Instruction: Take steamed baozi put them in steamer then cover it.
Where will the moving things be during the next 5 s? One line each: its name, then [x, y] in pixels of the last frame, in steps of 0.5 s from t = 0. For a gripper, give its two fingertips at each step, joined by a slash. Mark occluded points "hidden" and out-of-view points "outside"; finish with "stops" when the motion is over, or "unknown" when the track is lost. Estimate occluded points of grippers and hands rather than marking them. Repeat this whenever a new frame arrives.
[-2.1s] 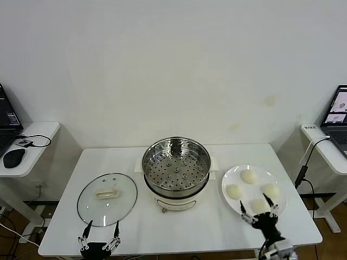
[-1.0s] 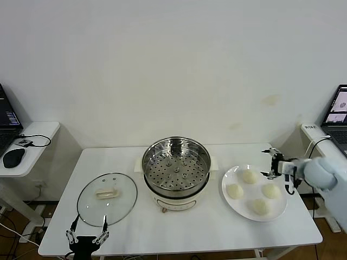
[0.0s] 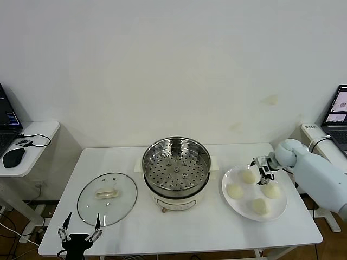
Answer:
white baozi: [249, 177] [249, 177] [249, 175] [247, 161] [222, 146] [183, 135] [175, 149] [173, 154] stops
left gripper: [72, 212]/[99, 213] [71, 211]/[98, 212] [71, 211]/[98, 211] [73, 210]/[101, 211] [72, 208]/[99, 209] [66, 206]/[94, 206] [66, 206]/[93, 205] [66, 206]/[93, 205] [66, 206]/[93, 205] [69, 205]/[97, 205] [70, 205]/[97, 205]
right gripper: [256, 184]/[250, 166] [253, 184]/[248, 167] [251, 182]/[247, 168] [248, 168]/[245, 154] [224, 153]/[219, 138] [187, 142]/[178, 128] [183, 153]/[168, 142] [182, 157]/[166, 146] [182, 154]/[165, 139] [217, 159]/[203, 140] [243, 175]/[232, 155]

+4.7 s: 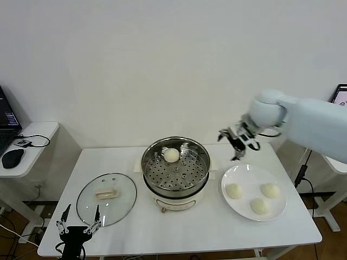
white baozi: [234, 191] [234, 191] [234, 191] [234, 191] [235, 191] [240, 182] [229, 151] [183, 148] [163, 160] [154, 167] [153, 167]
left gripper: [70, 204]/[98, 204] [69, 205]/[97, 205] [67, 207]/[95, 207] [67, 207]/[94, 208] [67, 207]/[94, 207] [68, 205]/[95, 206] [69, 204]/[97, 204] [65, 204]/[93, 205] [64, 203]/[92, 203] stops
right gripper: [231, 160]/[218, 141] [252, 185]/[241, 165] [246, 195]/[237, 176] [240, 200]/[233, 182] [237, 199]/[231, 183] [241, 190]/[236, 174] [230, 160]/[225, 142] [185, 158]/[181, 141] [166, 168]/[161, 152] [159, 174]/[152, 157] [188, 165]/[180, 147]

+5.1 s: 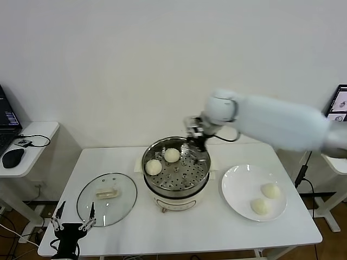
white baozi: [260, 206] [260, 206] [260, 206] [260, 206] [259, 205] [256, 180] [224, 155] [188, 156] [175, 171] [173, 178] [173, 180]
left gripper: [65, 201]/[93, 201] [69, 205]/[97, 206] [68, 209]/[95, 210] [67, 209]/[95, 210] [67, 209]/[94, 209] [67, 207]/[94, 208] [64, 207]/[91, 208] [61, 208]/[88, 208] [59, 208]/[87, 207] [59, 208]/[87, 207] [60, 206]/[89, 205]
right gripper: [195, 163]/[187, 144] [251, 185]/[240, 165] [266, 206]/[255, 186] [267, 217]/[257, 197] [262, 214]/[255, 198] [258, 188]/[252, 172] [228, 163]/[221, 146] [194, 162]/[182, 149] [184, 175]/[168, 165] [185, 180]/[165, 168] [200, 171]/[181, 156]

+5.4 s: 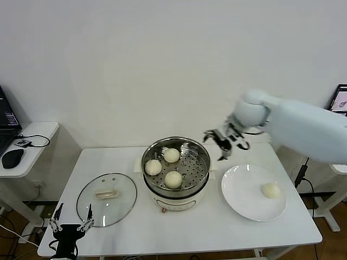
white baozi: [271, 191] [271, 191] [271, 191] [271, 191] [271, 191] [270, 185] [262, 166] [219, 145] [191, 151] [187, 159] [188, 162]
right gripper: [218, 160]/[203, 142] [259, 178]/[248, 158] [269, 189]/[261, 169] [276, 197]/[268, 178] [275, 198]/[268, 181] [272, 192]/[267, 177] [264, 174]/[260, 158] [222, 154]/[217, 137] [195, 159]/[191, 142] [191, 167]/[187, 151] [193, 171]/[187, 155]

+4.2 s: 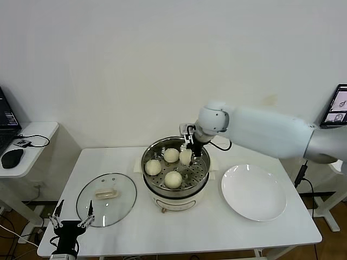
left gripper: [63, 199]/[91, 199] [63, 200]/[91, 200] [63, 200]/[91, 200] [67, 200]/[94, 200] [71, 199]/[98, 200] [76, 197]/[100, 201] [85, 192]/[100, 202] [91, 187]/[101, 200] [96, 180]/[102, 197] [100, 176]/[103, 193] [100, 180]/[101, 191]
right gripper: [190, 165]/[187, 149] [192, 169]/[187, 153] [194, 173]/[188, 157] [195, 161]/[196, 142] [197, 149]/[204, 128] [213, 151]/[228, 133] [252, 175]/[274, 168] [276, 194]/[303, 193] [276, 203]/[303, 203] [276, 211]/[303, 211] [273, 212]/[300, 212]

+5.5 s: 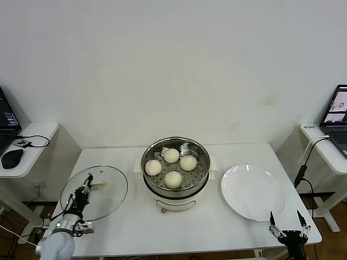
glass lid with cream handle: [94, 193] [87, 177] [120, 165] [151, 161] [167, 160] [174, 161] [176, 163] stops
left gripper: [91, 173]/[91, 184] [81, 155]/[82, 166] [115, 142]/[115, 154] [147, 139]/[147, 149] [164, 139]/[164, 149] [172, 141]/[171, 151] [175, 142]/[174, 152] [175, 140]/[176, 154] [170, 139]/[173, 155] [144, 153]/[156, 168] [107, 176]/[133, 185]
right gripper: [271, 211]/[297, 210] [267, 212]/[293, 210] [257, 213]/[282, 211] [248, 215]/[272, 211] [243, 216]/[267, 212] [241, 218]/[264, 214] [238, 219]/[261, 214] [237, 220]/[259, 215] [236, 221]/[259, 215] [236, 221]/[259, 216] [234, 222]/[256, 216]

